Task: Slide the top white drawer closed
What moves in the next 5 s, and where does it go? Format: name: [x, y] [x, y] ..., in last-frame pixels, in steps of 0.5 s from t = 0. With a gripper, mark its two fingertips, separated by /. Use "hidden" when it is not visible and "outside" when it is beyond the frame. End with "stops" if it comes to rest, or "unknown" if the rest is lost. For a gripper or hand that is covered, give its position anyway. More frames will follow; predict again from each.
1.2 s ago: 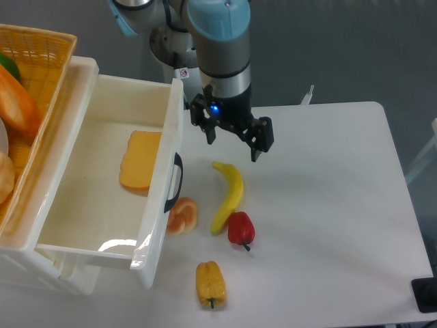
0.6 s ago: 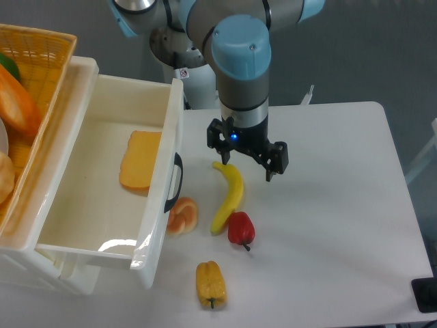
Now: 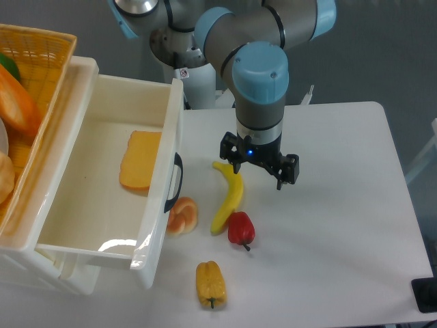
white drawer with black handle: [109, 175] [109, 175] [109, 175] [109, 175] [109, 175] [108, 174] [104, 174] [91, 172] [77, 170] [62, 168] [50, 166]
orange toast slice: [142, 161] [142, 161] [142, 161] [142, 161] [142, 161] [141, 160] [137, 160] [123, 159] [108, 157] [92, 155] hidden
gripper: [279, 185]/[239, 171] [274, 191]/[235, 181] [253, 200]/[215, 191] [242, 206]/[204, 196] [235, 208]/[197, 197] [231, 206]/[193, 195] [228, 207]/[190, 196] [217, 208]/[179, 195] [201, 209]/[163, 195] [180, 209]/[142, 192] [166, 208]/[130, 190]

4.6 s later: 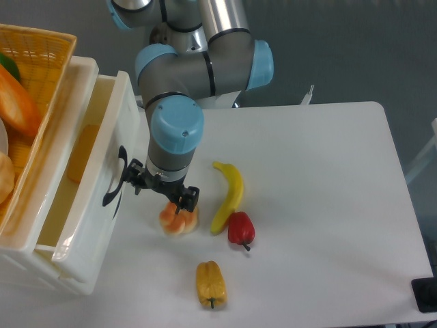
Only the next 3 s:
white drawer with black handle: [59, 167] [48, 166] [41, 165] stops
gripper: [176, 209]/[139, 191] [164, 208]/[127, 189] [158, 207]/[122, 187] [160, 209]/[124, 189] [222, 210]/[185, 189] [308, 175]/[272, 153] [346, 140]/[314, 115]

